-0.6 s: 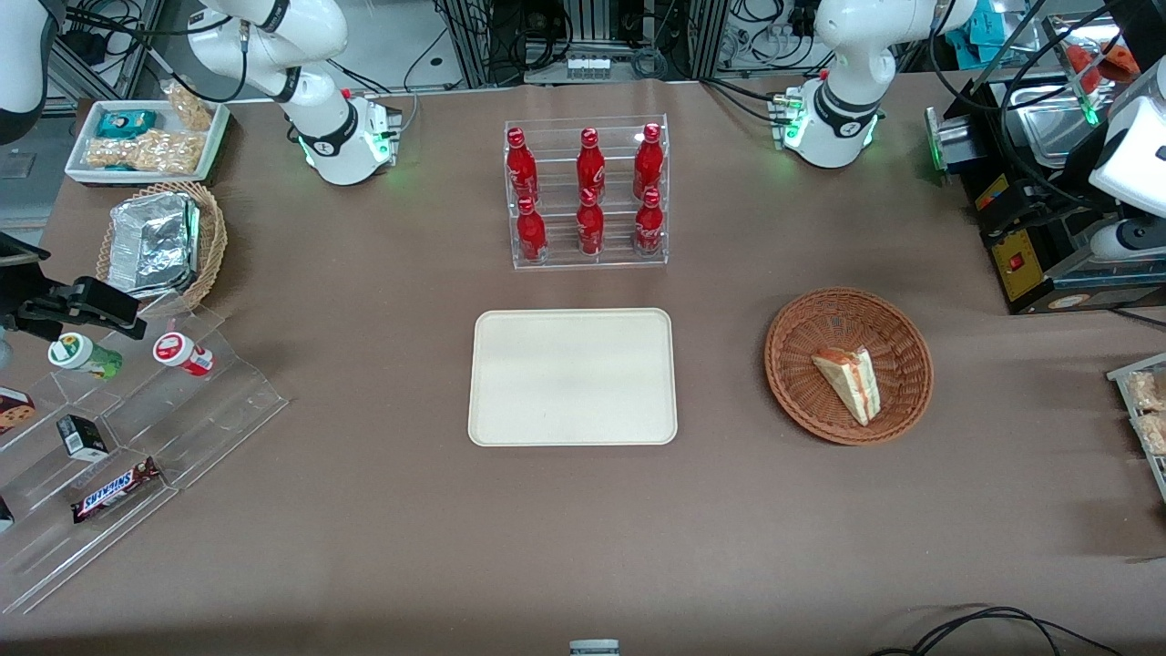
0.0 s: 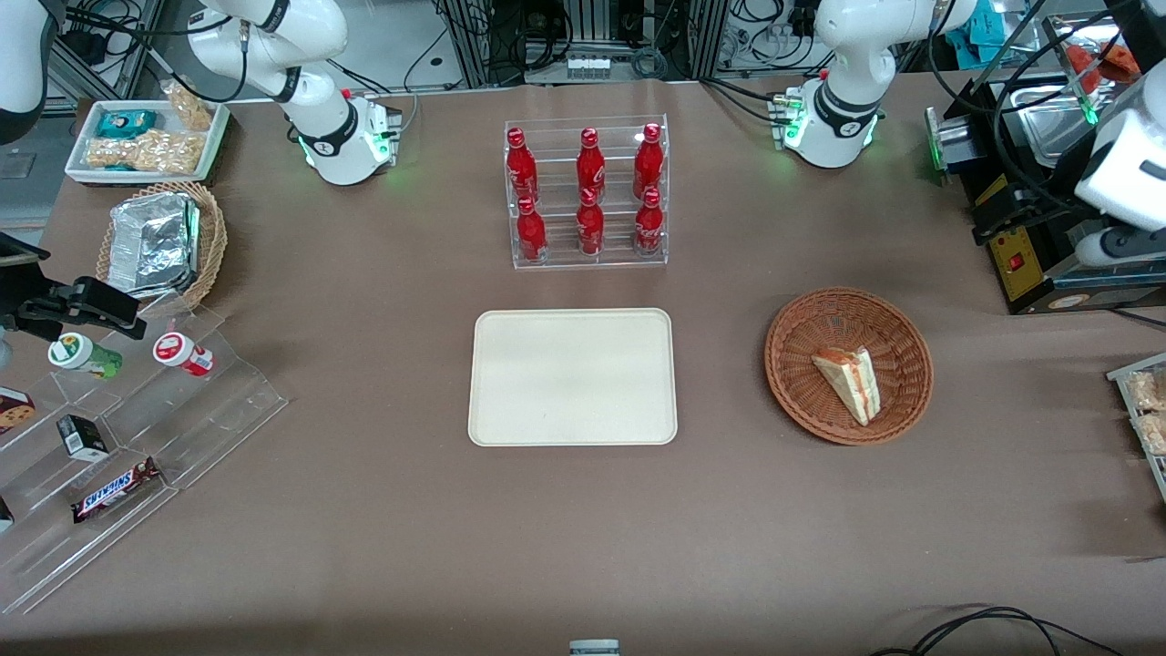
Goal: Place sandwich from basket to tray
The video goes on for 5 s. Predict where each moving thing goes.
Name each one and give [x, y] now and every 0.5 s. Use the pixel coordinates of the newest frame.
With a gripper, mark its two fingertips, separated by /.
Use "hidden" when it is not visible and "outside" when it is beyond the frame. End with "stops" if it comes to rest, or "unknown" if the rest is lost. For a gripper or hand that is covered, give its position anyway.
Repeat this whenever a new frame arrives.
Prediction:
wedge sandwich: [849, 383] [849, 383] [849, 383] [849, 383] [849, 383] [803, 378] [736, 370] [618, 368] [577, 378] stops
gripper: [979, 239]/[1055, 226] [933, 303]/[993, 279] [880, 377]/[920, 345] [856, 382]/[891, 350] [831, 378]/[864, 349] [853, 378]/[867, 364] [731, 334]/[741, 331] [609, 338]/[619, 337] [569, 357]/[587, 354] [545, 374]/[593, 365] [619, 399]/[673, 380]

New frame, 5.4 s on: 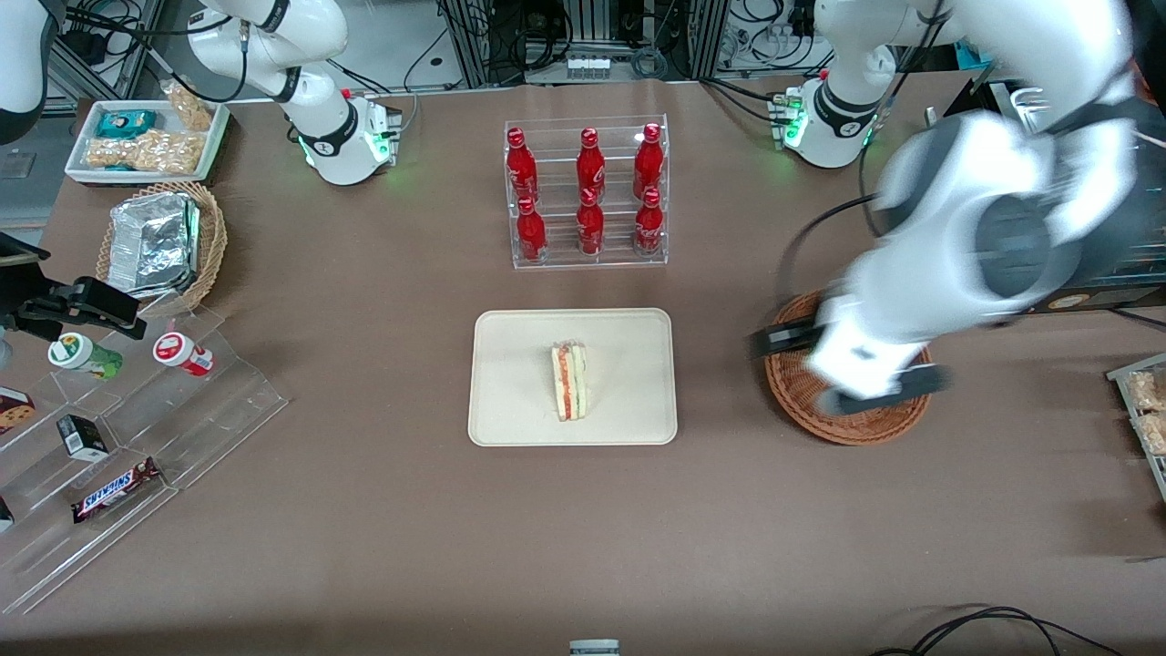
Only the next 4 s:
gripper: [760, 350]/[823, 334] [955, 330]/[1023, 314] [964, 321]/[1032, 305] [954, 227]/[1027, 209] [970, 219]/[1044, 201] [970, 220]/[1044, 203] [974, 238]/[1049, 222] [972, 254]/[1047, 239] unknown

